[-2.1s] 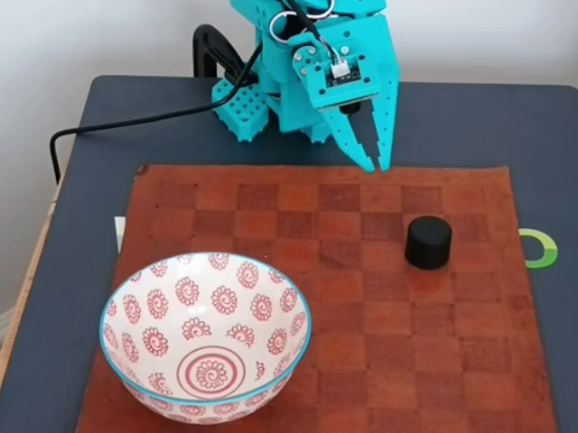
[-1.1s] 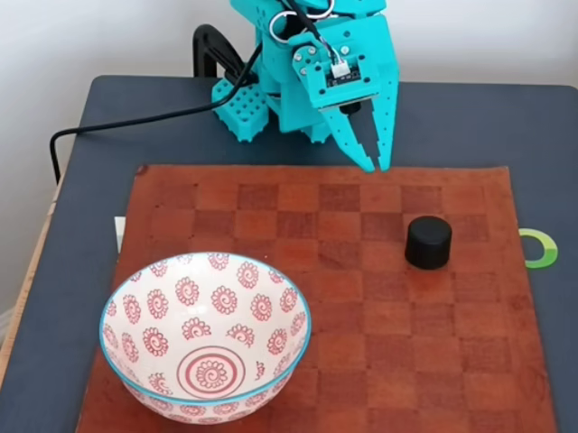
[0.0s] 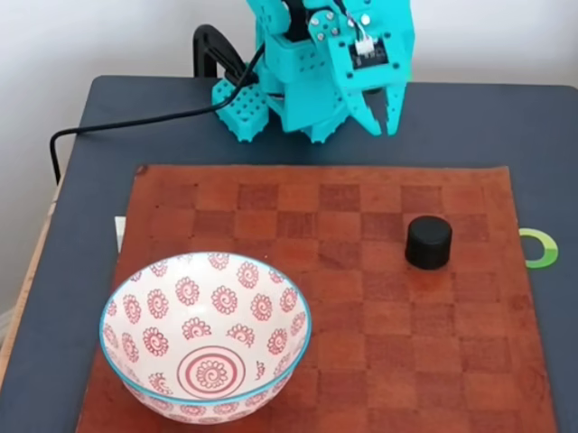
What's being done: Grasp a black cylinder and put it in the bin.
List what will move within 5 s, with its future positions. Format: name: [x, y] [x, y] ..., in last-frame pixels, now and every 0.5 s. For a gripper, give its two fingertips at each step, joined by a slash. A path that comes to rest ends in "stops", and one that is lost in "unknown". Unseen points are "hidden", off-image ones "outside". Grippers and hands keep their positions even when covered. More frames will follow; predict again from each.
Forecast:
black cylinder: [428, 242] [428, 242] [428, 242] [428, 242] [428, 242] [428, 242] [428, 242] [433, 241] [437, 234] [435, 223] [422, 194]
gripper: [385, 137]/[385, 137] [408, 178]/[406, 178] [439, 194]/[417, 198] [457, 202]/[398, 216] [463, 226]/[404, 240] [463, 228]/[404, 241] [469, 231]/[410, 244] [468, 233]/[428, 241] [463, 241]/[432, 247] [464, 220]/[432, 225] [454, 190]/[420, 195]

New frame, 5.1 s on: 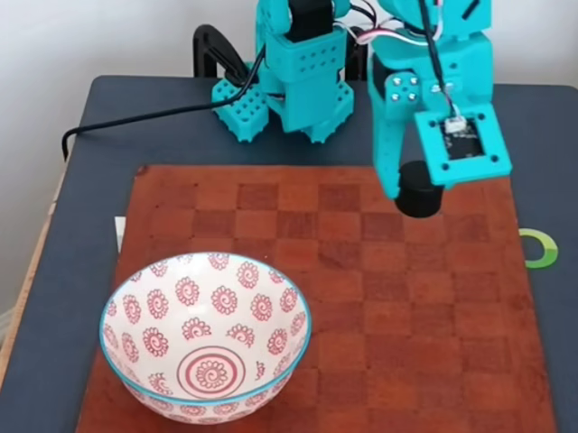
black cylinder: [419, 189] [301, 193] [230, 258] [213, 330] [205, 356] stops
gripper: [442, 189]/[408, 194] [333, 199]/[296, 201] [258, 278]/[220, 278] [258, 304]/[205, 304] [261, 287]/[211, 289] [286, 173]/[286, 173] [358, 110]/[358, 110] [382, 105]/[382, 105] [391, 151]/[391, 151] [401, 170]/[401, 170] [398, 183]/[398, 183]

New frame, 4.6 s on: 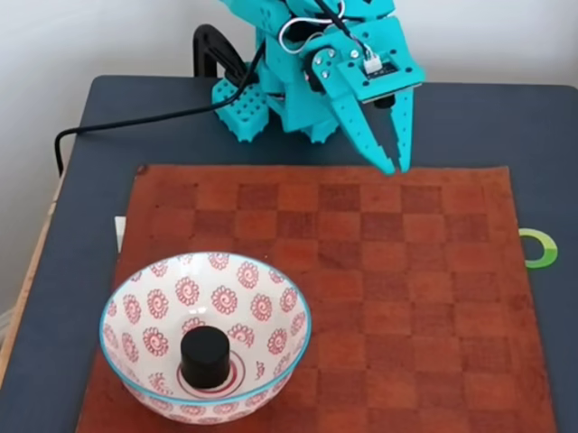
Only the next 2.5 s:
gripper: [401, 171]/[401, 171] [397, 187]/[397, 187] [392, 198]/[392, 198] stops

